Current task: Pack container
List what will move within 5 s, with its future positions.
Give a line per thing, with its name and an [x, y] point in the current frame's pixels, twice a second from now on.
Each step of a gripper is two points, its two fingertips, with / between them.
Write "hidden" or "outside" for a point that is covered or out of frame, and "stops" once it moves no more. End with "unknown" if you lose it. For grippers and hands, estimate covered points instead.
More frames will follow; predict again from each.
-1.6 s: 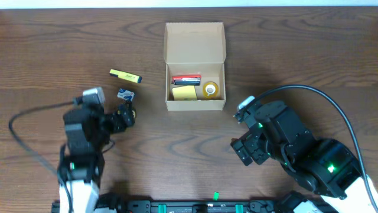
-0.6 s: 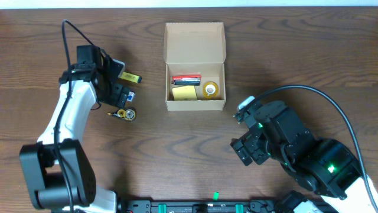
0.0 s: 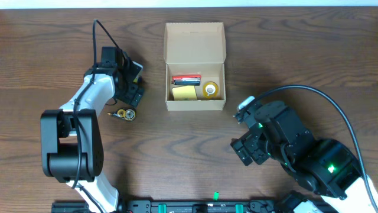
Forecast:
robot's left gripper: [116, 85]/[138, 97] [113, 86]/[135, 97] [119, 90]/[133, 96] [120, 92]/[131, 95] [131, 65]/[143, 69] [182, 78]/[194, 80] [205, 83]/[218, 86] [210, 90]/[222, 92] [208, 90]/[227, 93] [197, 82]/[218, 84] [137, 60]/[164, 59]

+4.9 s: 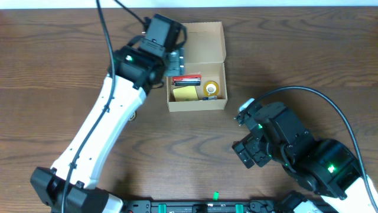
yellow highlighter: hidden hidden hidden [126, 76] [126, 76] [126, 76] [126, 77] [125, 79] [126, 70] [141, 56] hidden
robot's left gripper: [150, 59]/[177, 59] [105, 65]/[132, 56] [118, 76]/[137, 60] [125, 77]/[139, 59] [120, 77]/[133, 58] [122, 80]/[133, 64] [124, 80]/[131, 67] [129, 82]/[132, 77] [128, 85]/[130, 81] [146, 52]/[149, 47] [174, 56]/[176, 51]

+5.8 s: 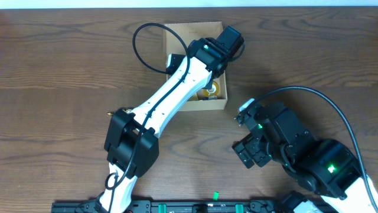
robot's left gripper: [197, 75]/[198, 69] [198, 80]/[198, 75] [199, 77]/[199, 73] [197, 81]/[198, 77] [196, 84]/[197, 73] [197, 81]/[198, 73] [192, 66]/[192, 66] [168, 72]/[168, 72] [142, 63]/[142, 63] [133, 87]/[133, 86] [132, 91]/[132, 90]

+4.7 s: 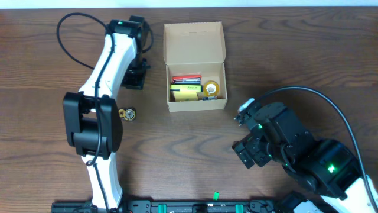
correction tape dispenser: [123, 114] [123, 114] [123, 114] hidden [123, 114] hidden hidden hidden [123, 114] [124, 115] [129, 125]
robot's left gripper: [135, 88]/[135, 87] [135, 82]/[135, 82] [139, 80]/[140, 79] [131, 115]/[140, 102] [123, 128]/[126, 111] [124, 118]/[126, 104] [122, 125]/[122, 109] [121, 127]/[120, 110] [120, 121]/[119, 99] [124, 118]/[123, 100] [127, 134]/[126, 120]

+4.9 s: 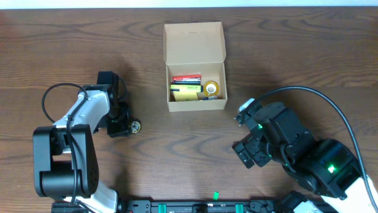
correction tape dispenser: [129, 125] [128, 123] [126, 107] [137, 78] [159, 69] [174, 72] [189, 75] [189, 80] [189, 85] stops
robot's left gripper: [128, 134]/[127, 120] [127, 131]/[126, 123] [120, 115]/[120, 107] [132, 79]/[134, 70] [160, 71]/[162, 61] [184, 77]/[186, 68] [187, 80]/[189, 71] [186, 83]/[189, 72] [187, 74]/[188, 72] [152, 26]/[153, 26] [122, 30]/[122, 30]

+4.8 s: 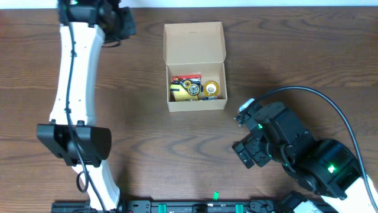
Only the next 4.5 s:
cardboard box with hinged lid: [196, 67] [196, 67] [196, 67] [196, 67] [196, 67] [195, 67] [194, 66] [193, 65] [194, 73] [196, 83]
robot's left gripper: [126, 31]/[127, 31] [125, 40]/[125, 40] [128, 48]/[129, 48] [144, 46]/[145, 46] [153, 45]/[153, 45] [158, 41]/[158, 41] [165, 41]/[165, 41] [171, 38]/[171, 38] [167, 22]/[168, 22] [170, 51]/[170, 51]
robot's right gripper: [236, 144]/[263, 121] [236, 144]/[263, 121] [236, 144]/[263, 121] [225, 136]/[253, 113] [218, 75]/[218, 75] [249, 46]/[249, 46] [229, 48]/[229, 48] [216, 40]/[216, 40] [217, 34]/[217, 34] [211, 60]/[211, 60]

